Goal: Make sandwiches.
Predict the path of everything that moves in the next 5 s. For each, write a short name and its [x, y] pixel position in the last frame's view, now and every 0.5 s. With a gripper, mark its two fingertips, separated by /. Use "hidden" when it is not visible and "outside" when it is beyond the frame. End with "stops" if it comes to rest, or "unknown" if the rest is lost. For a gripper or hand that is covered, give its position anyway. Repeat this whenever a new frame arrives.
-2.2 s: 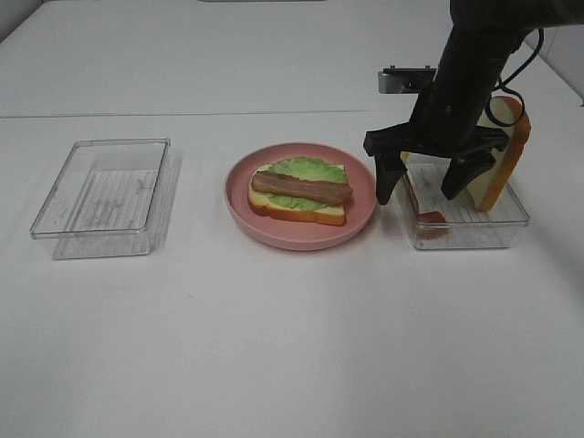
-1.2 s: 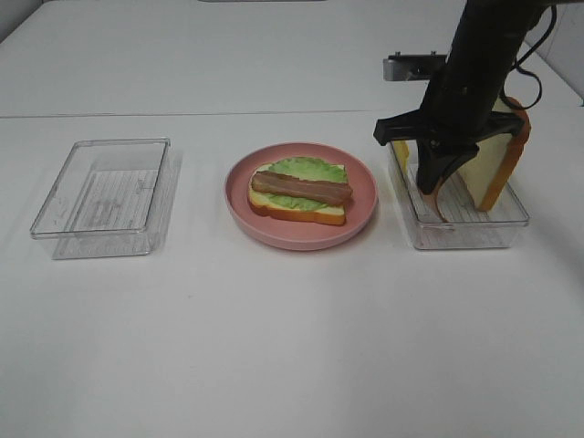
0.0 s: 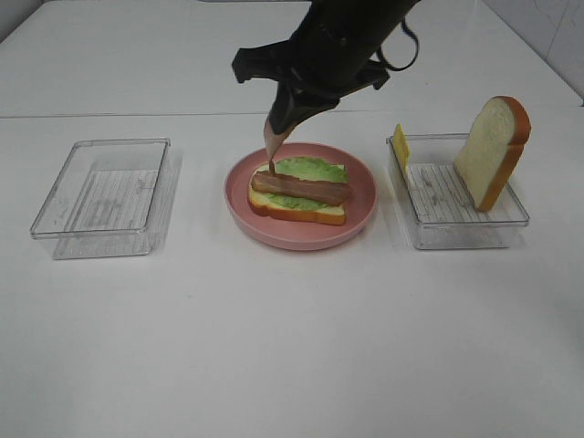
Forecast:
bacon strip: [277, 133] [255, 164] [273, 172] [291, 180] stops
black robot gripper: [275, 133]/[279, 134] [263, 164]/[267, 164] [283, 169]/[288, 168] [304, 173]/[308, 172] [294, 153]/[359, 119] [322, 141]/[391, 100] [342, 109]/[417, 66] [362, 78]/[444, 32] [404, 65]/[489, 32] [398, 98]/[474, 74] [374, 146]/[441, 125]

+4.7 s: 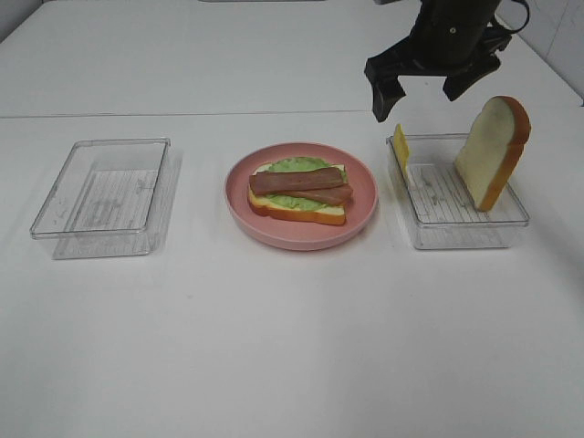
yellow cheese slice: [401, 152] [401, 152] [402, 153] [408, 151] [412, 120] [391, 77] [301, 113] [234, 151] [237, 169] [276, 163] [294, 172]
black robot gripper: [381, 122]/[452, 100] [372, 155]/[437, 135] [380, 166]/[423, 152] [403, 152]/[412, 148] [409, 116]/[414, 114] [389, 71]/[393, 70] [297, 109]/[303, 108] [231, 147]/[237, 146] [234, 164]/[240, 162] [277, 160]/[283, 158] [302, 169]/[308, 168]

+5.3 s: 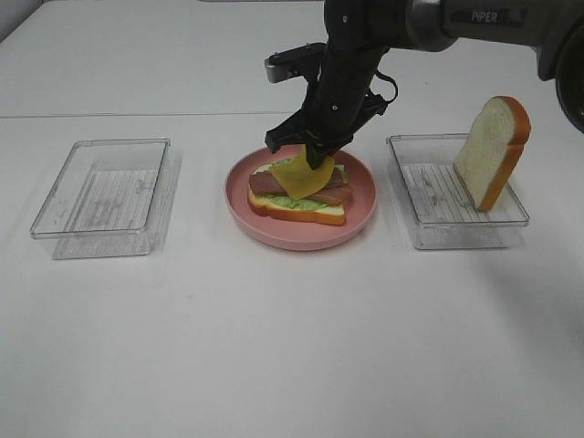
plain bread slice: [493, 153] [493, 153] [493, 153] [493, 153] [493, 153] [495, 148] [502, 135] [426, 89] [323, 102] [276, 157] [284, 169]
black robot gripper: [313, 169]/[318, 167] [375, 129]/[406, 122] [437, 89]/[494, 76] [499, 48]/[582, 31] [483, 95]/[558, 85] [479, 122]/[536, 117] [493, 120]/[519, 114] [420, 74]/[441, 68] [319, 87]/[340, 82] [273, 142]/[293, 138] [283, 154]/[304, 148]

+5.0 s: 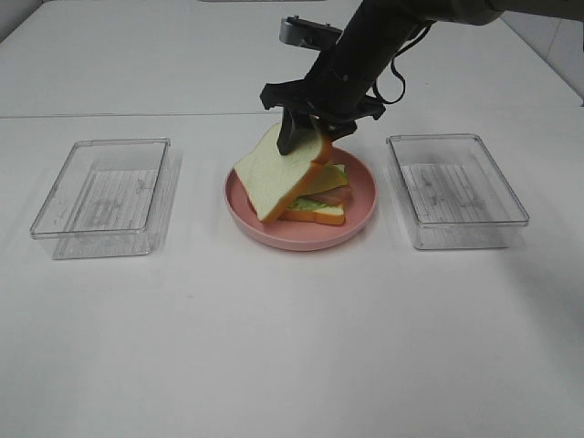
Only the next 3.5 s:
plain bread slice: [284, 169] [289, 173] [294, 178] stops
black robot gripper: [283, 154]/[304, 148] [321, 109]/[365, 93] [359, 64]/[427, 39] [381, 36]/[464, 6] outside outside outside outside

